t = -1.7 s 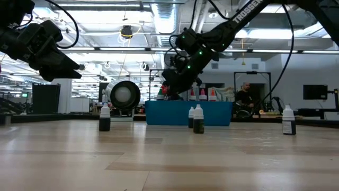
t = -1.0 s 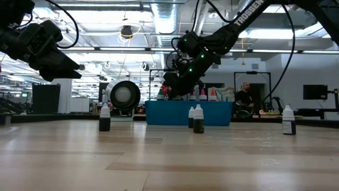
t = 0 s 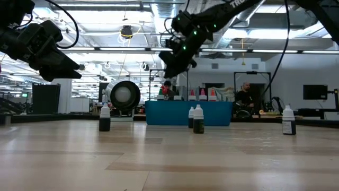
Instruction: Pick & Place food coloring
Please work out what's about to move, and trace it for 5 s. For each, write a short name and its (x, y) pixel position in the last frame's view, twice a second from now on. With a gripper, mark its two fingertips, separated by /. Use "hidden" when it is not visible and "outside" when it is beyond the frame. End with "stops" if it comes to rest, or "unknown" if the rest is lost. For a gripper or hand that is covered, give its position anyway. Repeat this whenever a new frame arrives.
robot's left gripper: (81, 77)/(79, 70) (81, 77)/(77, 69) (82, 70)/(77, 57) (84, 38)/(71, 18) (97, 23)/(83, 1) (116, 27)/(103, 4) (123, 34)/(115, 9) (111, 55)/(104, 26) (99, 84)/(96, 63) (102, 90)/(104, 74) (102, 94)/(105, 83)
robot's right gripper: (165, 76)/(169, 76) (172, 57)/(175, 57) (212, 50)/(214, 51) (248, 45)/(250, 48) (263, 69)/(265, 72) (249, 68)/(249, 71) (245, 54)/(244, 58) (257, 49)/(255, 54) (259, 54)/(257, 58) stops

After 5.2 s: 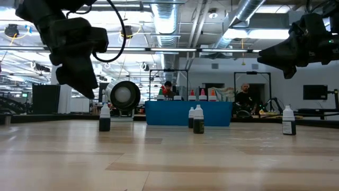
small dark bottle with white cap: (105, 118) (105, 118) (105, 118) (105, 118) (104, 118) (104, 118) (128, 101) (151, 84) (175, 67) hidden hidden
robot's left gripper: (94, 98)/(96, 89) (92, 115)/(93, 111) (105, 125)/(108, 120) (109, 125)/(113, 121) (114, 120)/(116, 118) (114, 119)/(115, 118) (127, 109)/(129, 107) (170, 61)/(172, 60) (178, 66)/(180, 65) (180, 95)/(182, 95) (170, 104)/(172, 104)

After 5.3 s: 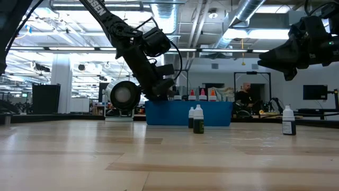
small dark green bottle with white cap: (199, 120) (199, 120) (199, 120) (199, 120) (199, 120) (199, 120) (199, 120) (199, 120) (200, 120) (205, 118) (208, 108)
robot's left gripper: (167, 110)/(168, 110) (168, 111)/(170, 111) (168, 110)/(172, 111) (172, 71)/(176, 69) (180, 44)/(184, 37) (176, 66)/(182, 60) (183, 116)/(191, 114) (187, 117)/(195, 115) (192, 115)/(199, 113) (199, 125)/(207, 124) (204, 123)/(212, 122)

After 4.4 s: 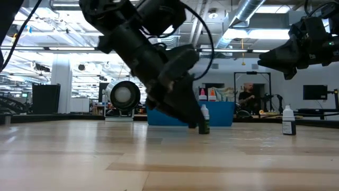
small dark green bottle with white cap: (204, 120) (208, 110) (211, 100) (215, 91) (206, 92) (197, 93) (192, 93) hidden hidden hidden hidden
robot's left gripper: (196, 125)/(203, 123) (204, 123)/(212, 122) (206, 123)/(210, 122) (217, 97)/(221, 96) (203, 77)/(206, 78) (192, 91)/(194, 92) (193, 93)/(196, 93) (189, 89)/(192, 88) (180, 98)/(183, 98) (181, 103)/(183, 104) (180, 104)/(182, 104)

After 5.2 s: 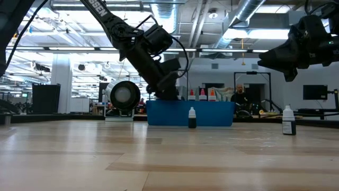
robot's left gripper: (178, 106)/(180, 106) (176, 107)/(178, 107) (177, 107)/(178, 107) (177, 107)/(178, 107) (176, 106)/(178, 107) (174, 106)/(178, 107) (180, 90)/(185, 91) (163, 88)/(168, 86) (153, 75)/(157, 69) (120, 75)/(122, 67) (104, 79)/(104, 71)
robot's right gripper: (259, 60)/(258, 64) (259, 60)/(258, 64) (259, 60)/(258, 64) (259, 60)/(258, 64) (259, 60)/(258, 64) (259, 60)/(258, 64) (259, 60)/(258, 64) (261, 51)/(259, 56) (257, 45)/(254, 51) (233, 60)/(231, 64) (197, 88)/(197, 89)

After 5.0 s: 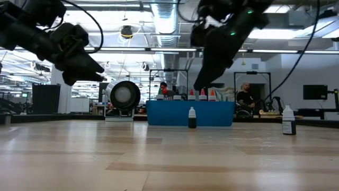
small dark bottle with white cap: (192, 118) (192, 118) (192, 118) (192, 118) (192, 118) (192, 118) (192, 118) (192, 116) (192, 102) (192, 85) hidden
robot's left gripper: (104, 79)/(104, 71) (101, 82)/(100, 76) (101, 83)/(100, 78) (100, 71)/(98, 64) (90, 64)/(88, 56) (83, 68)/(81, 61) (82, 69)/(80, 63) stops
robot's right gripper: (197, 88)/(197, 89) (197, 103)/(198, 103) (195, 102)/(196, 103) (195, 102)/(196, 103) (192, 103)/(193, 104) (194, 118)/(195, 118) (191, 117)/(192, 117) (191, 117)/(192, 117) (188, 98)/(189, 99) (202, 91)/(202, 91) (210, 105)/(210, 105)

